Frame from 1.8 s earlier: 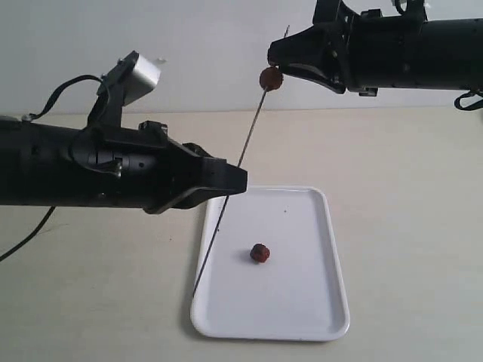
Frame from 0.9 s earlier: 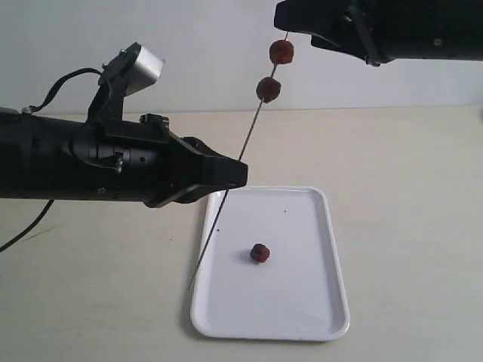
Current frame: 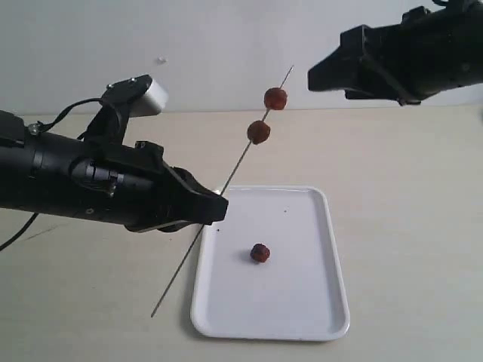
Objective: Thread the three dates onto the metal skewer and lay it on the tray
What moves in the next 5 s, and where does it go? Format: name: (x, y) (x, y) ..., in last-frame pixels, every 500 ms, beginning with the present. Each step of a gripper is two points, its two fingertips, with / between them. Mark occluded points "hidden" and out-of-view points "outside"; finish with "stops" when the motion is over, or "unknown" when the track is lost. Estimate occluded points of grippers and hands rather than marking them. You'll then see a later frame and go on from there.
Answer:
metal skewer: (223, 192) (129, 217) (124, 219) (120, 221) (112, 224) (115, 232) (115, 238) stops
red date: (258, 132) (158, 161) (155, 164) (154, 168) (146, 170) (153, 178) (153, 183) stops
red date: (275, 99) (171, 134) (168, 137) (168, 141) (162, 143) (169, 151) (170, 156) stops
robot's left gripper: (223, 209)/(224, 209) (134, 228)/(135, 228) (127, 230)/(128, 231) (124, 234)/(126, 234) (116, 235)/(117, 235) (119, 242)/(120, 242) (118, 247)/(120, 248) stops
robot's right gripper: (307, 84)/(343, 93) (291, 162)/(330, 157) (245, 233)/(282, 229) (277, 210)/(275, 168) (288, 226)/(247, 198) (276, 236)/(235, 212) (274, 255)/(233, 233) (274, 264)/(235, 242) (269, 261)/(237, 242) (265, 259)/(241, 246) (263, 258)/(243, 247)

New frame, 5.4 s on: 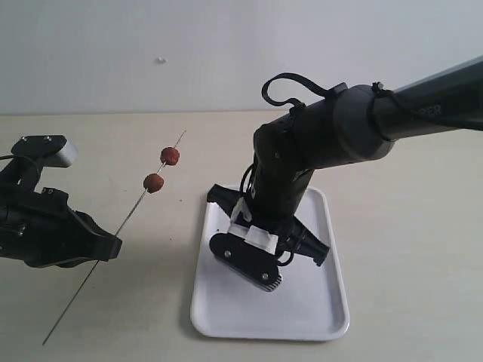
metal skewer: (115, 238) (115, 239) (115, 242) (116, 250) (116, 250) (124, 245) (133, 241) (142, 229) (152, 215) (152, 211) (152, 207)
red date: (153, 183) (153, 184) (153, 187) (158, 194) (158, 194) (164, 188) (170, 181) (177, 168) (184, 153) (183, 150) (182, 147)
red date: (170, 156) (170, 157) (170, 161) (174, 167) (174, 167) (180, 160) (185, 154) (191, 139) (198, 122) (196, 119) (195, 116)
robot's left gripper: (118, 247)/(120, 248) (118, 247)/(120, 248) (118, 252)/(119, 253) (121, 260)/(122, 260) (121, 260)/(122, 260) (121, 259)/(122, 260) (137, 254)/(138, 254) (160, 236)/(161, 237) (159, 226)/(161, 226) (157, 224)/(158, 224) (158, 218)/(159, 218)
robot's right gripper: (262, 258)/(244, 247) (256, 252)/(241, 237) (246, 216)/(238, 197) (236, 204)/(237, 183) (209, 165)/(221, 149) (209, 133)/(222, 125) (207, 96)/(223, 99) (205, 87)/(220, 94) (203, 81)/(218, 88) (203, 79)/(218, 86) (202, 76)/(217, 83)

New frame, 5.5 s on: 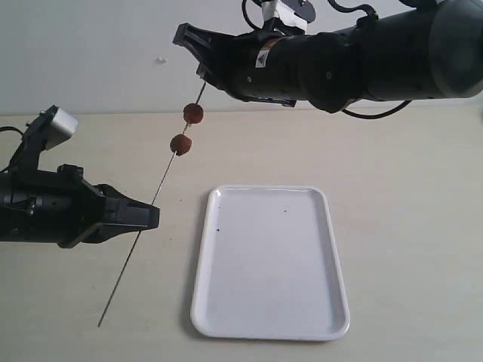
metal skewer: (152, 204) (152, 203) (151, 202) (150, 201) (151, 203) (151, 204) (151, 203) (151, 198) (149, 186) (149, 183) (149, 195)
red date: (180, 144) (180, 143) (177, 142) (175, 141) (176, 143) (178, 145) (178, 144) (178, 140) (174, 129) (171, 126) (175, 137)
red date: (193, 113) (193, 112) (189, 110) (186, 108) (188, 111) (189, 113) (190, 112) (191, 110) (182, 106) (177, 110) (180, 121)
robot's left gripper: (158, 217)/(159, 217) (157, 216)/(159, 217) (156, 216)/(157, 216) (156, 218)/(157, 218) (156, 219)/(157, 219) (156, 219)/(157, 219) (156, 219)/(157, 219) (156, 211)/(157, 211) (155, 200)/(156, 200) (154, 197)/(156, 197) (154, 195)/(155, 195)
robot's right gripper: (200, 67)/(215, 75) (201, 71)/(216, 79) (191, 65)/(206, 74) (188, 55)/(203, 63) (195, 53)/(211, 61) (198, 68)/(213, 75) (190, 70)/(205, 78) (191, 80)/(206, 86) (179, 84)/(194, 90) (167, 85)/(192, 95) (158, 63)/(197, 77)

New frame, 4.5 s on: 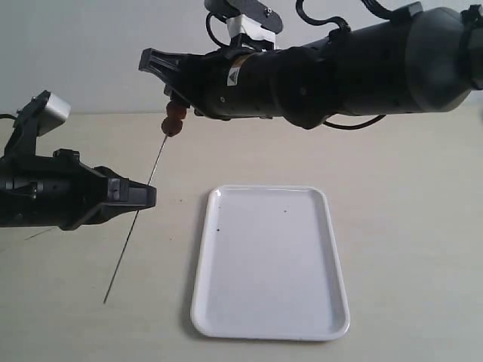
metal skewer: (149, 183) (149, 195) (149, 208) (182, 232) (216, 255) (250, 278) (253, 281) (251, 285) stops
red date: (171, 126) (175, 137) (178, 149) (208, 176) (237, 204) (267, 232) (274, 235) (274, 240) stops
red date: (177, 110) (180, 121) (184, 133) (213, 162) (242, 191) (272, 219) (278, 223) (281, 226) stops
red date: hidden hidden (192, 116) (220, 147) (248, 177) (276, 208) (283, 212) (287, 217) stops
robot's left gripper: (154, 197)/(156, 197) (154, 195)/(155, 195) (155, 220)/(156, 220) (228, 255)/(229, 255) (260, 278)/(261, 277) (254, 291)/(256, 291) (243, 291)/(265, 291) (238, 287)/(261, 286) (247, 241)/(248, 241) (118, 186)/(118, 186) outside
robot's right gripper: (167, 85)/(192, 95) (158, 63)/(197, 77) (207, 50)/(237, 58) (299, 25)/(312, 24) (350, 10)/(364, 8) (350, 10)/(363, 8) (350, 15)/(363, 13) (350, 16)/(364, 14) (361, 35)/(375, 33) (404, 82)/(418, 80) (443, 148)/(448, 146)

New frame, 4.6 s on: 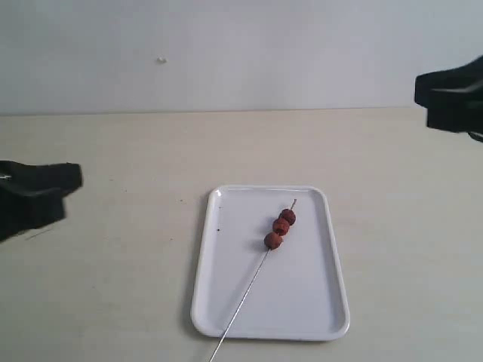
robot's left gripper: (73, 171)/(74, 171) outside outside outside outside outside outside outside outside outside outside
robot's right gripper: (416, 89)/(430, 87) (443, 165)/(444, 165) (437, 195)/(437, 194) outside outside outside outside outside stops

